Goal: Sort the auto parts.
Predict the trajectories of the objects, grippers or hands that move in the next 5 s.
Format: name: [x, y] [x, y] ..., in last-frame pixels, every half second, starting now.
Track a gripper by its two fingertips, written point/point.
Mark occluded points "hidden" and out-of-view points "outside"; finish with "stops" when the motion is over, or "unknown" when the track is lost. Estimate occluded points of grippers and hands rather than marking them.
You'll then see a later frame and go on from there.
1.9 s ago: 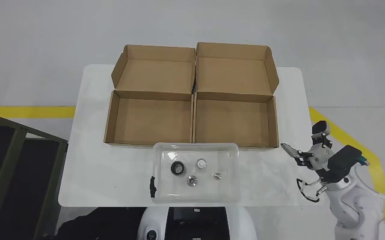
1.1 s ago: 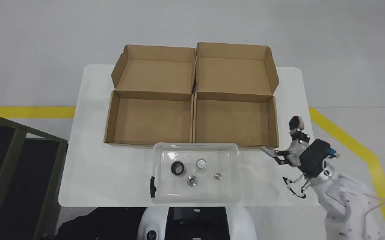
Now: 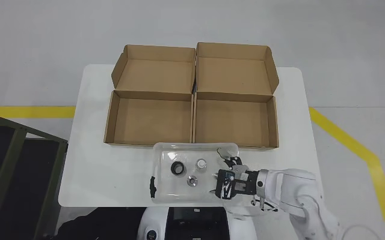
small bottle with silver cap: [217, 176] hidden hidden hidden [217, 176] [217, 176] [217, 176] [217, 175] [218, 170] [215, 161] [209, 151]
robot's right gripper: [211, 194]/[218, 150] [215, 190]/[222, 149] [214, 192]/[220, 151] [214, 193]/[219, 153] [212, 187]/[215, 161] [214, 186]/[216, 165] [217, 177]/[217, 173] [216, 178]/[217, 174] [216, 172]/[216, 168] [215, 155]/[216, 151] [204, 138]/[205, 133]

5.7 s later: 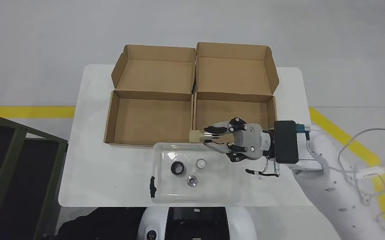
small bottle with silver cap: [200, 137] [192, 132] [205, 127] [210, 124] hidden [208, 123] [208, 123] hidden [208, 124] stops
robot's right gripper: [205, 139]/[206, 133] [197, 134]/[198, 129] [204, 129]/[206, 125] [210, 123]/[211, 120] [207, 123]/[209, 120] [206, 124]/[207, 122] [202, 130]/[208, 116] [194, 138]/[202, 112] [193, 180]/[199, 140] [196, 188]/[200, 151] [199, 184]/[202, 152]

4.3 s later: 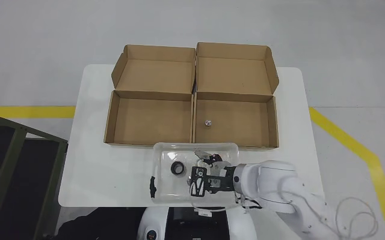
white spray bottle: [201, 164] [201, 164] [201, 164] [201, 164] [198, 165] [183, 148] [192, 133] [209, 127] [203, 133] [218, 128] [229, 122]
robot's right gripper: [195, 189]/[199, 152] [198, 185]/[202, 151] [198, 180]/[201, 154] [196, 172]/[197, 160] [190, 174]/[192, 160] [177, 156]/[180, 139] [187, 143]/[191, 122] [203, 138]/[208, 116] [198, 140]/[201, 123] [213, 133]/[217, 120] [223, 124]/[229, 115]

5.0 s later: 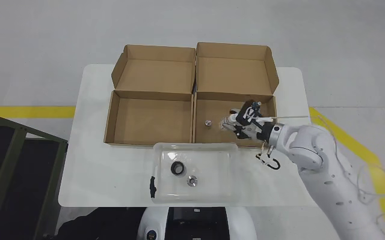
robot's right gripper: [223, 124]/[229, 115] [221, 119]/[227, 111] [217, 121]/[223, 113] [213, 130]/[233, 104] [209, 142]/[231, 104] [190, 182]/[200, 137] [192, 195]/[195, 152] [196, 194]/[198, 154] [194, 192]/[195, 158] [191, 188]/[191, 166] [188, 187]/[188, 175]

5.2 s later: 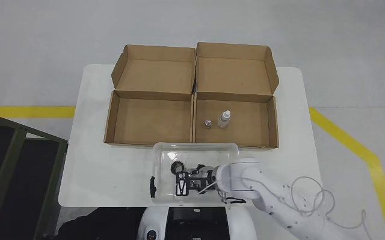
silver metal bushing: [192, 181] [192, 172] [188, 157] [200, 140] [215, 137] [189, 142] [175, 140] [171, 134] hidden hidden hidden
robot's right gripper: [189, 185]/[189, 173] [189, 179]/[190, 166] [184, 165]/[186, 149] [193, 148]/[198, 130] [207, 144]/[214, 126] [181, 149]/[187, 132] [170, 145]/[174, 132] [164, 135]/[168, 123] [168, 131]/[172, 120] stops

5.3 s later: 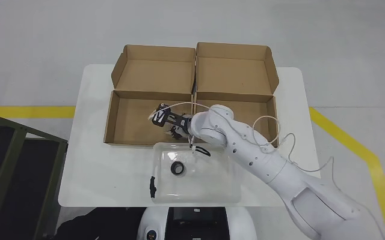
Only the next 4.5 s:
black ring bearing: [177, 168] [177, 168] [177, 168] [177, 168] [177, 168] [177, 168] [175, 169] [172, 169] [170, 165] [168, 161]
robot's right gripper: [166, 135]/[174, 118] [155, 147]/[166, 114] [156, 181]/[161, 144] [172, 193]/[175, 158] [176, 185]/[179, 152] [176, 180]/[179, 152] [174, 179]/[175, 161] [170, 181]/[172, 162] [167, 178]/[169, 157] [164, 174]/[167, 149]

